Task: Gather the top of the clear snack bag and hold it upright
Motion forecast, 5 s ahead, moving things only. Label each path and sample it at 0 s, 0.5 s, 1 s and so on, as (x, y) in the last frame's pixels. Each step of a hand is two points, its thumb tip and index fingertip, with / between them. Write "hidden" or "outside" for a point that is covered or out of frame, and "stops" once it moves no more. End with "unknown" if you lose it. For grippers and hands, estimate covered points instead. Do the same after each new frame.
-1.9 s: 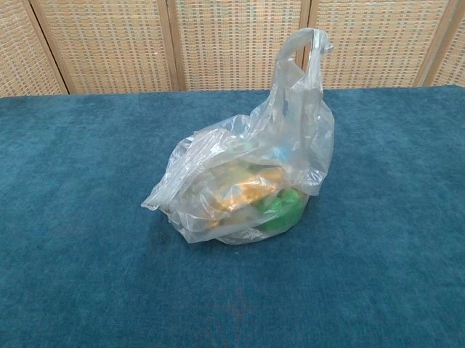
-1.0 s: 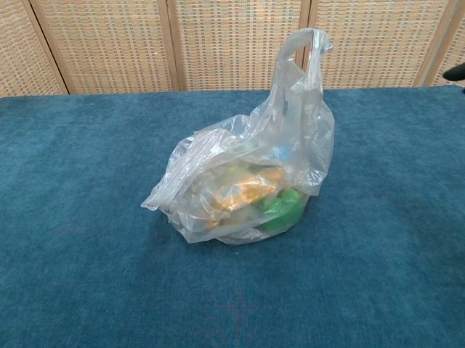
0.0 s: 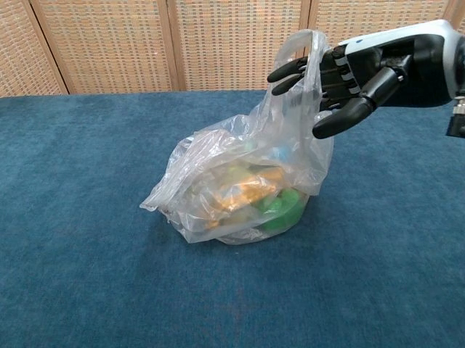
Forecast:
clear plastic snack bag: (248, 164) (247, 161) (248, 157) (248, 154) (247, 152) (246, 151) (248, 152) (251, 152) (252, 149) stops
left robot hand: outside outside outside outside outside outside outside outside (93, 145)/(150, 60) (140, 170)/(201, 102) (167, 170)/(224, 109)
right robot hand: (314, 133)/(268, 79) (270, 81)/(238, 59) (269, 19)/(240, 22) (268, 5)/(240, 6) (265, 0)/(240, 0) (260, 0)/(241, 0) (272, 0)/(255, 0) (284, 0)/(267, 0) (290, 0)/(273, 0) stops

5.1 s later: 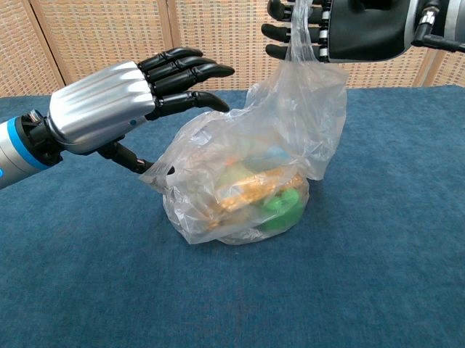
clear plastic snack bag: (253, 148) (254, 147) (253, 145) (250, 138) (240, 126) (245, 121) stops
left robot hand: (173, 170)/(228, 110) (200, 163)/(227, 133) (212, 134)/(196, 133) (191, 81)/(170, 84) (163, 12)/(146, 18) outside outside outside outside outside outside
right robot hand: (294, 0)/(275, 0) (295, 0)/(277, 0) (297, 0)/(279, 0) (300, 0)/(282, 0) (298, 0)/(279, 0) (292, 0)/(269, 0) (282, 0)/(256, 0) (267, 0)/(234, 0) (255, 0)/(220, 0) stops

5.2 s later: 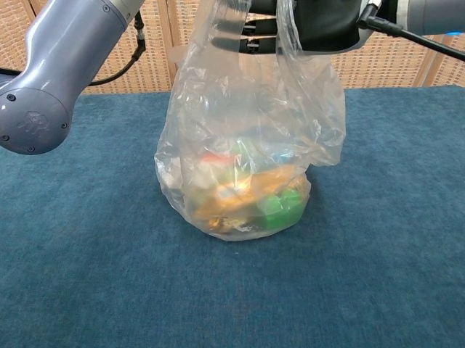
right robot hand: (254, 0)/(220, 0) (267, 0)/(233, 0) (274, 0)/(242, 0) (275, 0)/(243, 0) (279, 0)/(245, 0) (284, 0)/(251, 0) (286, 0)/(253, 0) (280, 0)/(247, 0) (269, 0)/(236, 0) (265, 0)/(233, 0) outside

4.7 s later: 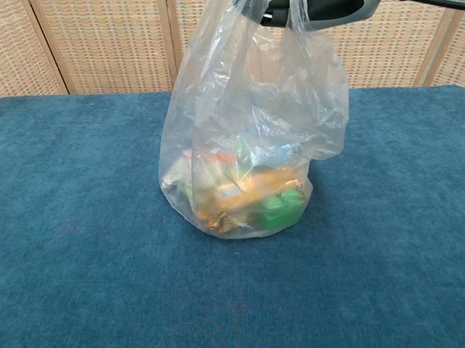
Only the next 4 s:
clear plastic snack bag: (251, 117) (255, 114) (258, 115) (263, 116) (266, 116) (267, 115) (267, 110) (262, 98) (264, 82)

